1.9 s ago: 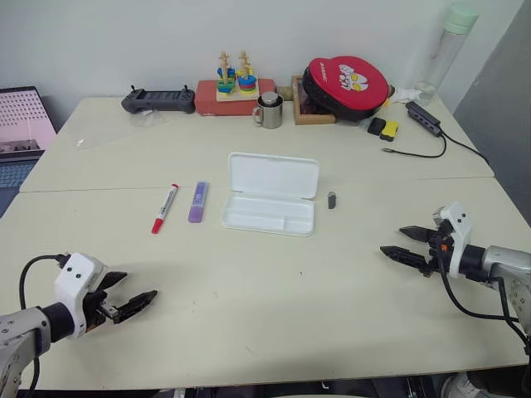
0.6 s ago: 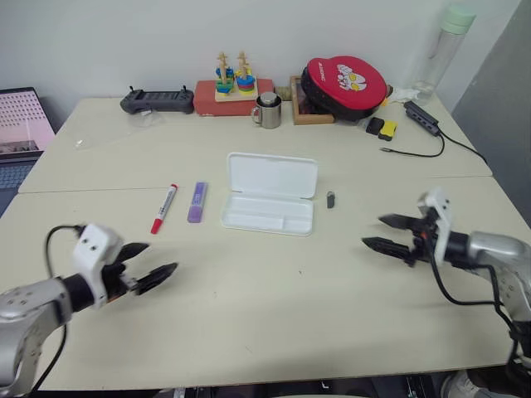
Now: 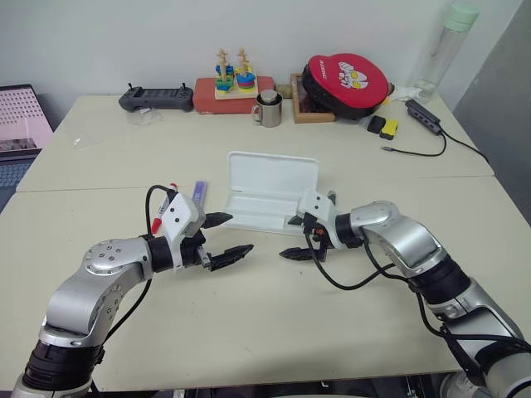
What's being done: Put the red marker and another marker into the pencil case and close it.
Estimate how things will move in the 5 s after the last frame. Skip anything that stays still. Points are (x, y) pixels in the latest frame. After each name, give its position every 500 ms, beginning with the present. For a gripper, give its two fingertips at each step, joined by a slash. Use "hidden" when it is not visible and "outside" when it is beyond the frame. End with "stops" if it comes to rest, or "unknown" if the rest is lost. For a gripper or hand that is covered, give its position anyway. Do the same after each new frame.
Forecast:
white plastic pencil case: (270, 193) (268, 193) (266, 199) (256, 227) stops
red and white marker: (163, 209) (163, 209) (163, 209) (163, 209) (162, 209) (158, 209) (167, 202) (216, 161) (248, 202) (258, 241) (259, 241)
left gripper: (233, 216)/(254, 246) (233, 216)/(254, 245) (226, 221)/(247, 249) (191, 231)/(216, 253) (138, 222)/(172, 229) (143, 217)/(172, 221) (159, 211)/(172, 213) (201, 169)/(211, 176) (231, 201)/(236, 211) (245, 230)/(247, 246) (224, 178)/(241, 204)
right gripper: (288, 222)/(279, 254) (281, 228)/(279, 239) (279, 237)/(278, 243) (277, 254)/(277, 268) (267, 214)/(264, 252) (264, 189)/(255, 227) (267, 173)/(255, 211) (282, 165)/(272, 203) (305, 178)/(295, 215) (315, 194)/(305, 230) (307, 186)/(298, 224)

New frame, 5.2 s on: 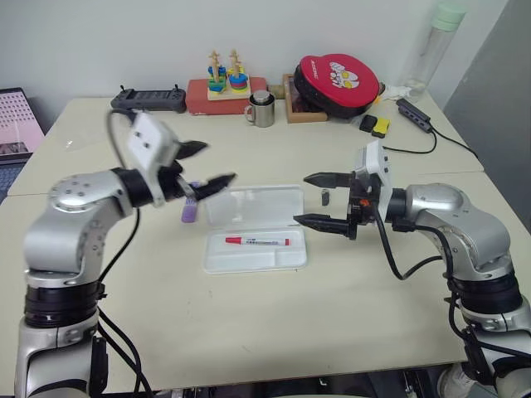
purple highlighter: (194, 202) (194, 202) (191, 201) (188, 200) (192, 206) (246, 242) (242, 255) (242, 259) stops
left gripper: (208, 145)/(236, 175) (144, 194)/(179, 200) (165, 200)/(192, 206) (172, 203)/(192, 207) (183, 209)/(197, 215) (234, 237)/(240, 255) (234, 247)/(236, 267) (235, 246)/(236, 272) (246, 224)/(250, 257) (260, 193)/(272, 226) (273, 162)/(293, 195)
right gripper: (303, 179)/(293, 217) (279, 142)/(261, 178) (277, 143)/(260, 180) (276, 144)/(259, 182) (277, 151)/(263, 191) (287, 186)/(281, 228) (289, 207)/(284, 250) (289, 211)/(283, 254) (300, 207)/(294, 242) (317, 198)/(311, 223) (334, 190)/(327, 204)

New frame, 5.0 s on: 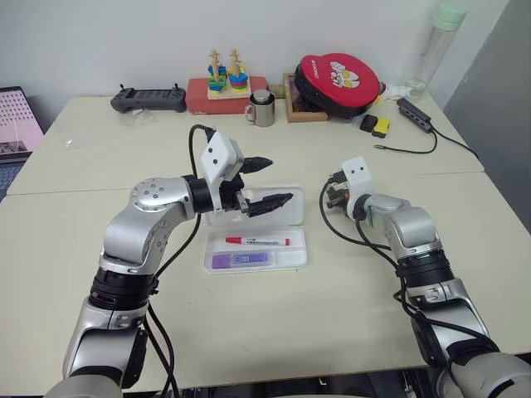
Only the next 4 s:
white plastic pencil case: (256, 229) (256, 229) (256, 229) (256, 229) (256, 229) (254, 229) (251, 234) (250, 246) (252, 250)
small gray USB drive: (331, 195) (320, 212) (307, 235) (294, 258) (295, 257) (295, 257) (295, 257) hidden hidden
left gripper: (273, 162)/(293, 195) (261, 176)/(278, 209) (246, 194)/(260, 229) (231, 213)/(242, 250) (222, 203)/(239, 235) (200, 184)/(225, 210) (194, 190)/(219, 215) (204, 221)/(224, 251) (207, 226)/(227, 256)
right gripper: (334, 190)/(327, 204) (322, 207)/(316, 219) (307, 230)/(303, 240) (291, 253)/(290, 260) (288, 216)/(283, 241) (277, 171)/(273, 187) (271, 185)/(271, 188) (267, 233)/(267, 237) (264, 250)/(264, 254)

